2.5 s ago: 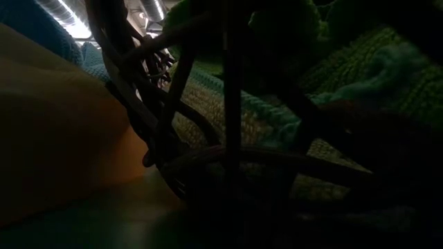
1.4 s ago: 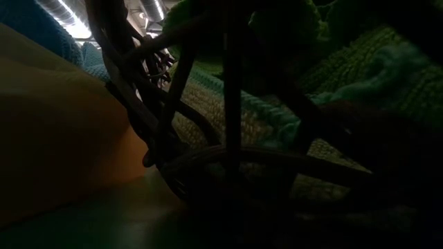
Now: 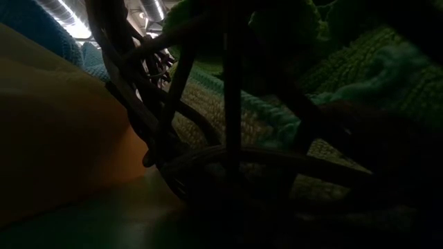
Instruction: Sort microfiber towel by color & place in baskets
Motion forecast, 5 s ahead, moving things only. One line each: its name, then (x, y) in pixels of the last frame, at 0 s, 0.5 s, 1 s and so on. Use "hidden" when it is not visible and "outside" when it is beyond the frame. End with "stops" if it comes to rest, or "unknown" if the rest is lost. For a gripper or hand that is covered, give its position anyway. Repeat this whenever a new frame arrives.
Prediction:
blue microfiber towel: (43, 35) (43, 35) (44, 35) (48, 35) (53, 35) (57, 36) stops

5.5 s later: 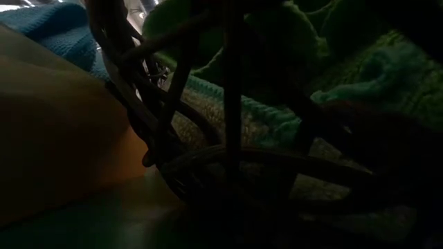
dark wicker basket: (269, 121) (264, 120) (260, 120) (256, 119) stops
green microfiber towel: (294, 58) (292, 54) (289, 49) (287, 46) stops

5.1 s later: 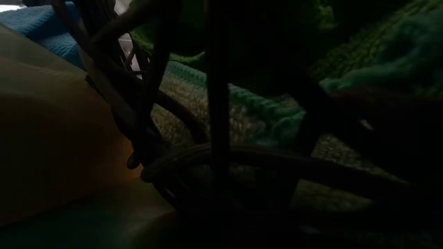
blue microfiber towel: (51, 33) (51, 33) (51, 33) (50, 32) (48, 30) (40, 26) stops

